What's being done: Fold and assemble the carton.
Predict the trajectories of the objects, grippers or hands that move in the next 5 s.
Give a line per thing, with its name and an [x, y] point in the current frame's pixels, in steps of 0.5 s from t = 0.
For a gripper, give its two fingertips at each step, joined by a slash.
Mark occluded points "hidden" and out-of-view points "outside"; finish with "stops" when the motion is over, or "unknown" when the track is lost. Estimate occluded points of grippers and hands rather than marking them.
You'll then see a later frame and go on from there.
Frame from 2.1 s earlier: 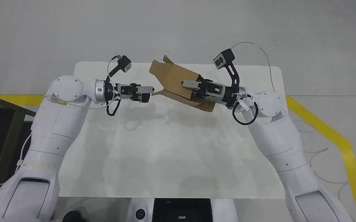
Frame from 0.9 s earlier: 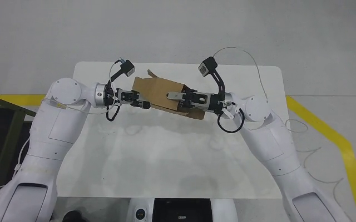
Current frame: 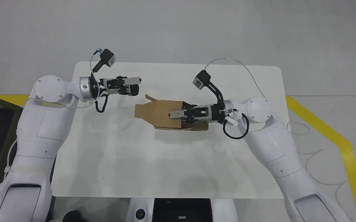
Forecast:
brown cardboard carton: [170, 114] [168, 112] [166, 109] [169, 105] [177, 100] [175, 102] [170, 103] [168, 102] [167, 102] [170, 104] [170, 109]
robot's left gripper: [138, 88]/[139, 80] [145, 99]/[147, 94] [147, 105]/[149, 101] [147, 103]/[149, 99] [138, 92]/[138, 85] [140, 95]/[147, 94] [138, 98]/[144, 93] [144, 101]/[149, 99] [149, 102]/[153, 100] [145, 99]/[150, 97] [133, 77]/[139, 91]
robot's right gripper: [169, 115]/[169, 115] [167, 112]/[167, 112] [164, 107]/[164, 107] [165, 107]/[165, 107] [175, 98]/[175, 98] [172, 100]/[172, 100] [167, 100]/[167, 101] [164, 99]/[164, 99] [162, 100]/[162, 100] [166, 101]/[166, 101] [165, 108]/[165, 108]

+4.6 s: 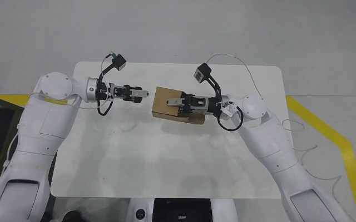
brown cardboard carton: [171, 105] [170, 110] [169, 115] [169, 117] [179, 119] [171, 118] [169, 115] [172, 117] stops
robot's left gripper: [142, 96]/[147, 94] [134, 78]/[141, 97] [137, 94]/[143, 125] [139, 97]/[144, 128] [144, 96]/[149, 127] [140, 91]/[145, 121] [140, 93]/[145, 124] [148, 99]/[152, 130] [152, 99]/[157, 129] [156, 102]/[159, 133] [161, 101]/[164, 133]
robot's right gripper: [167, 102]/[167, 102] [165, 109]/[165, 109] [163, 113]/[163, 114] [164, 106]/[168, 112] [177, 106]/[179, 113] [167, 104]/[169, 111] [170, 103]/[173, 112] [177, 110]/[180, 115] [186, 112]/[186, 112] [186, 112]/[186, 112] [191, 122]/[191, 122]

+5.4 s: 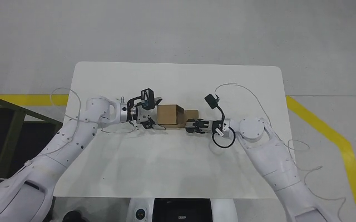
brown cardboard carton: [172, 117] [168, 118] [167, 117] [167, 117] [166, 117] [165, 116] [166, 116] [166, 115] [166, 115] [164, 115] [163, 114]
robot's right gripper: [185, 124]/[185, 125] [170, 123]/[170, 124] [175, 121]/[175, 121] [183, 116]/[183, 116] [170, 122]/[170, 122] [166, 119]/[166, 119] [180, 118]/[180, 118] [191, 120]/[196, 125] [184, 121]/[189, 127] [174, 115]/[178, 121] [169, 113]/[172, 118]

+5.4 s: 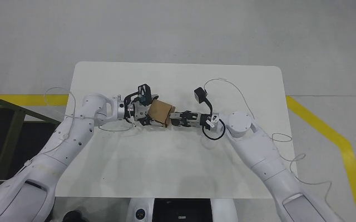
robot's left gripper: [157, 97]/[162, 127] [157, 97]/[161, 127] [157, 97]/[161, 127] [157, 97]/[162, 127] [157, 97]/[162, 127] [157, 97]/[162, 127] [158, 97]/[162, 127] [158, 97]/[162, 127] [155, 91]/[161, 120] [141, 72]/[150, 101] [116, 60]/[130, 85]
robot's right gripper: [169, 115]/[171, 118] [170, 115]/[173, 118] [169, 115]/[172, 117] [169, 114]/[172, 116] [166, 113]/[170, 115] [171, 114]/[171, 114] [170, 118]/[170, 118] [167, 117]/[167, 117] [170, 115]/[170, 115] [183, 99]/[184, 100] [207, 83]/[211, 79]

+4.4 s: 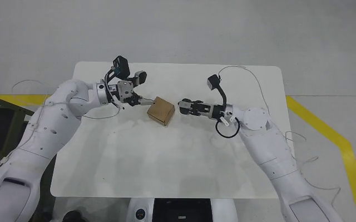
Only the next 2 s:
robot's left gripper: [146, 75]/[154, 105] [120, 62]/[133, 88] [110, 58]/[124, 82] stops
robot's right gripper: [178, 103]/[180, 105] [204, 85]/[206, 83] [216, 82]/[229, 68] [224, 77]/[246, 63] [224, 77]/[246, 63]

